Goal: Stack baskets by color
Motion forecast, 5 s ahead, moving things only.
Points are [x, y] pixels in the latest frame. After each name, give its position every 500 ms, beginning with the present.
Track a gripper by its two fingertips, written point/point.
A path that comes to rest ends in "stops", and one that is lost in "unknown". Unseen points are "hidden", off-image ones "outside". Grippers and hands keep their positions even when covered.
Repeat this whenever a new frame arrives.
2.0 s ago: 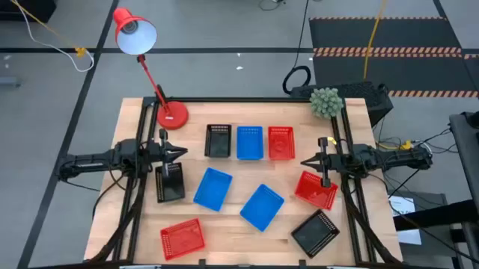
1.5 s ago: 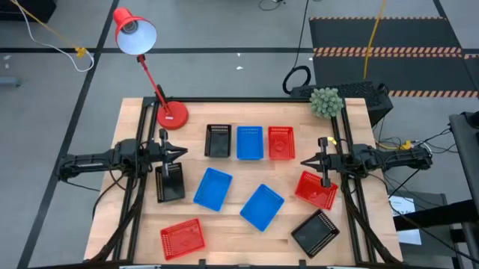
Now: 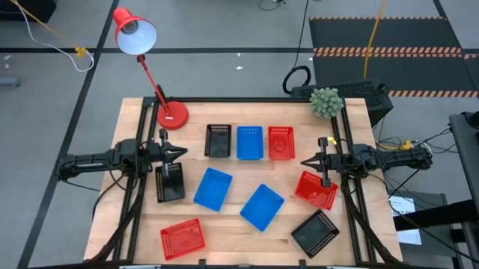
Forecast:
robot's left gripper: [188, 150]/[188, 152] [188, 150]/[188, 152] [188, 150]/[188, 152] [188, 150]/[188, 152] [188, 150]/[188, 152] [188, 150]/[188, 152] [188, 150]/[188, 152] [188, 151]/[188, 151] [179, 146]/[179, 146] [185, 141]/[185, 142] [209, 157]/[209, 158]
robot's right gripper: [300, 165]/[300, 165] [300, 165]/[300, 165] [300, 165]/[300, 165] [300, 164]/[300, 164] [302, 162]/[302, 162] [301, 155]/[301, 155] [308, 143]/[308, 143] [308, 142]/[308, 142] [304, 144]/[304, 144] [300, 148]/[300, 148] [295, 154]/[295, 154]

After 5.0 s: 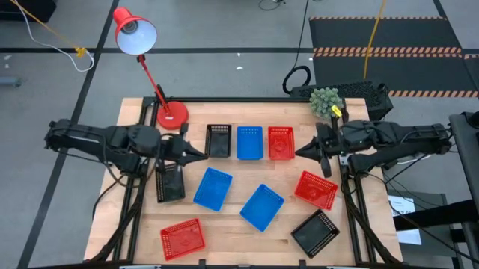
red plastic basket: [317, 190] [317, 190] [317, 190] [317, 190] [317, 190] [317, 190] [316, 190] [316, 189] [304, 190] [289, 173] [276, 148]
robot's right gripper: [295, 154]/[295, 154] [293, 161]/[293, 161] [301, 184]/[301, 184] [308, 195]/[310, 191] [317, 194]/[321, 187] [324, 182]/[327, 174] [323, 181]/[325, 174] [325, 181]/[326, 178] [314, 181]/[314, 180] [302, 166]/[302, 165] [289, 147]/[289, 147]

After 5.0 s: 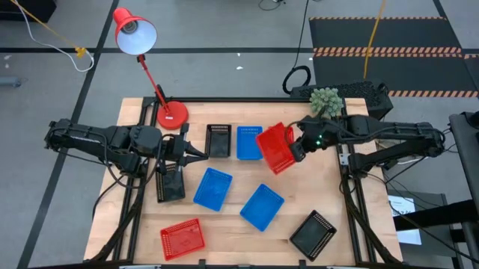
red plastic basket: [276, 148] [277, 132] [282, 129] [283, 130] [283, 133] [282, 136] [284, 138] [283, 143] stops
robot's right gripper: [289, 147]/[289, 147] [289, 132]/[290, 132] [292, 133]/[292, 133] [295, 134]/[295, 134] [292, 137]/[293, 137] [292, 139]/[292, 139] [294, 142]/[294, 142] [293, 146]/[293, 146] stops

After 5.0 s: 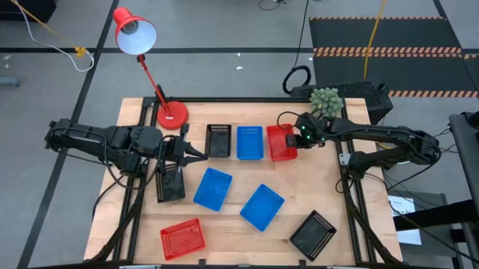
robot's left gripper: [209, 157]/[209, 158] [209, 157]/[209, 158] [210, 155]/[210, 156] [221, 152]/[221, 153] [222, 148]/[222, 149] [222, 148]/[222, 149] [222, 148]/[222, 150] [241, 183]/[241, 185] [254, 221]/[248, 232] [256, 218]/[253, 224] [254, 220]/[254, 220]
robot's right gripper: [291, 144]/[292, 144] [288, 139]/[293, 139] [279, 153]/[281, 149] [275, 165]/[275, 162] [268, 163]/[268, 163] [267, 160]/[267, 160] [267, 157]/[267, 157] [282, 157]/[282, 157] [289, 164]/[289, 164] [288, 169]/[288, 169] [288, 169]/[288, 169]

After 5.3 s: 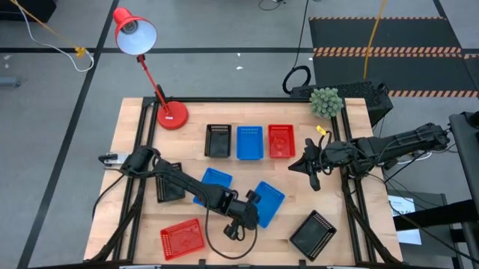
blue plastic basket: [263, 204] [259, 209] [259, 208] [261, 206] [262, 200] [256, 174] [252, 144] [252, 138] stops
robot's left gripper: [254, 221]/[253, 221] [251, 219]/[251, 219] [252, 221]/[251, 223] [255, 219]/[251, 226] [253, 219]/[253, 220] [246, 189]/[246, 189] [253, 159]/[253, 159] [255, 154]/[255, 154] [252, 153]/[252, 154] stops

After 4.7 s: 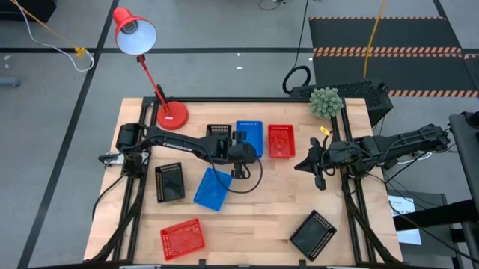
black plastic basket: [170, 182] [170, 182] [170, 182] [170, 182] [170, 182] [170, 182] [170, 182] [171, 180] [176, 173] [188, 153] [204, 137]
robot's left gripper: [249, 153]/[249, 154] [249, 152]/[249, 154] [245, 152]/[245, 160] [218, 177]/[218, 186] [195, 189]/[196, 198] [180, 193]/[182, 202] [177, 194]/[178, 203] [176, 198]/[176, 198] [180, 188]/[180, 188] [192, 170]/[192, 170] [209, 154]/[209, 155]

